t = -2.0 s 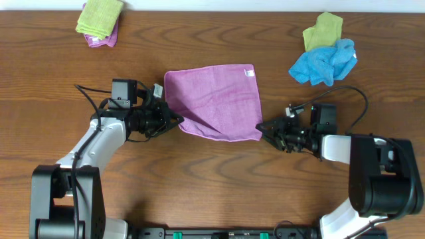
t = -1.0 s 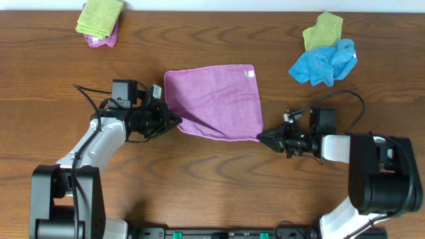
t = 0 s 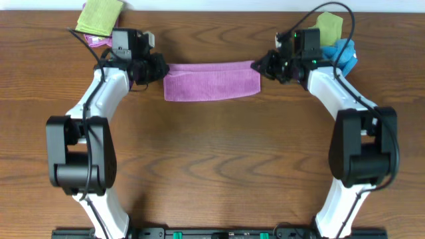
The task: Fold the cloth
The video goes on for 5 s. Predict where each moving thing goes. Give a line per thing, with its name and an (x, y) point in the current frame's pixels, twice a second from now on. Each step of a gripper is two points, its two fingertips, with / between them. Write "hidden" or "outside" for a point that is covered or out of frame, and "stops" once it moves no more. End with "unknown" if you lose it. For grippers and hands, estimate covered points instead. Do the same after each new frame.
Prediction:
robot's left gripper: (167, 68)/(167, 68) (164, 81)/(165, 81) (163, 91)/(163, 91) (162, 78)/(162, 78) (164, 75)/(164, 75) (162, 83)/(163, 83) (150, 75)/(161, 71) (164, 65)/(165, 65) (171, 80)/(171, 80) (171, 85)/(172, 85) (172, 85)/(172, 85)
robot's right gripper: (253, 66)/(253, 66) (251, 75)/(251, 75) (251, 83)/(251, 83) (252, 72)/(252, 72) (252, 65)/(252, 65) (250, 75)/(250, 75) (247, 69)/(262, 80) (255, 56)/(255, 56) (259, 58)/(259, 58) (255, 63)/(272, 73) (249, 66)/(258, 78)

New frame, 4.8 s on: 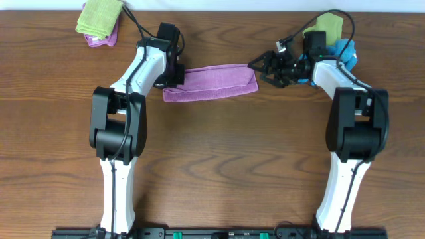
robot's left gripper: (172, 85)/(172, 85) (172, 85)/(172, 85) (172, 85)/(173, 85) (173, 85)/(174, 85) (195, 81)/(195, 81) (190, 72)/(190, 72) (154, 35)/(155, 35) (153, 35)/(153, 35) (144, 53)/(160, 50) (127, 64)/(148, 56) (124, 63)/(145, 53)
robot's right gripper: (250, 65)/(261, 76) (246, 68)/(256, 79) (241, 74)/(246, 80) (244, 71)/(244, 71) (219, 59)/(219, 59) (218, 65)/(218, 65) (205, 74)/(205, 74) (180, 79)/(192, 79) (214, 73)/(214, 73) (201, 81)/(201, 81) (194, 76)/(194, 76)

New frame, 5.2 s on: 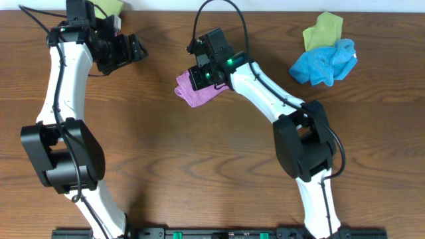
purple cloth: (203, 82) (201, 82) (200, 81) (201, 81) (201, 81) (201, 81) (209, 78) (217, 76) (217, 76) (215, 76) (208, 78)
robot's left gripper: (124, 62)/(146, 53) (124, 62)/(146, 53) (124, 62)/(147, 53) (145, 78)/(163, 65) (174, 83)/(187, 70) (165, 96)/(181, 82) (189, 90)/(204, 74) (198, 85)/(205, 74) stops
robot's right gripper: (191, 80)/(191, 80) (190, 85)/(190, 85) (182, 78)/(182, 78) (216, 56)/(216, 56) (236, 54)/(236, 54) (237, 53)/(237, 53) (237, 53)/(237, 53) (239, 54)/(239, 54) (248, 71)/(248, 71) (242, 72)/(242, 72) (224, 76)/(224, 76)

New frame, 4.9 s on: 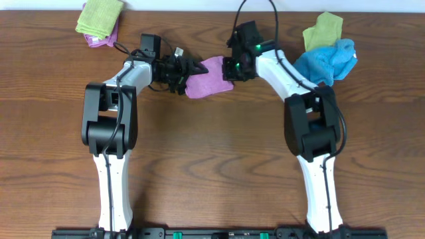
purple cloth: (209, 78) (200, 70) (152, 27) (91, 1) (97, 2) (100, 3) (99, 7) (99, 13) (101, 19) stops
robot's left gripper: (199, 86)/(207, 73) (201, 84)/(201, 84) outside outside outside outside (95, 15)/outside (94, 25)/outside (99, 40)/(91, 12) (73, 46)/(79, 15) (59, 64)/(92, 40)
robot's right gripper: (225, 76)/(225, 76) (233, 77)/(233, 77) (247, 53)/(247, 53) (242, 56)/(242, 56) (238, 65)/(238, 65) (238, 66)/(238, 66) (238, 66)/(238, 66) (234, 67)/(234, 67) (229, 69)/(229, 69) (218, 68)/(240, 67) (256, 63)/(290, 56)

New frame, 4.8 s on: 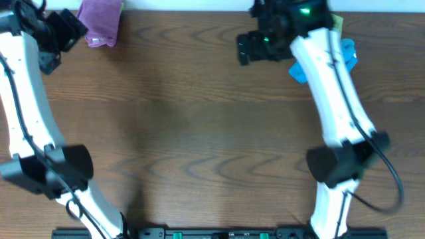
robot's left gripper: (59, 61)/(84, 35) (57, 110)/(103, 93) (85, 171)/(122, 161) (85, 165)/(121, 155) (88, 182)/(124, 171) (83, 154)/(119, 143) (83, 152)/(118, 141) (96, 152)/(127, 143) (101, 152)/(131, 143) stops
robot's right gripper: (241, 58)/(273, 54) (278, 113)/(324, 96) (287, 170)/(324, 156) (286, 167)/(323, 153) (290, 186)/(327, 173) (290, 186)/(327, 173) (290, 186)/(327, 173) (290, 186)/(327, 173) (290, 186)/(327, 173) (290, 186)/(327, 173) (294, 181)/(332, 170)

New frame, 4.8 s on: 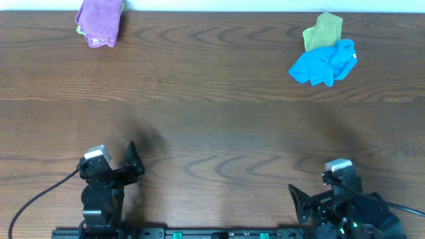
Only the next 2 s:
robot's right gripper: (290, 186)/(327, 173) (309, 154)/(351, 153) (311, 161)/(350, 161) (300, 168)/(335, 166) (296, 169)/(331, 165)

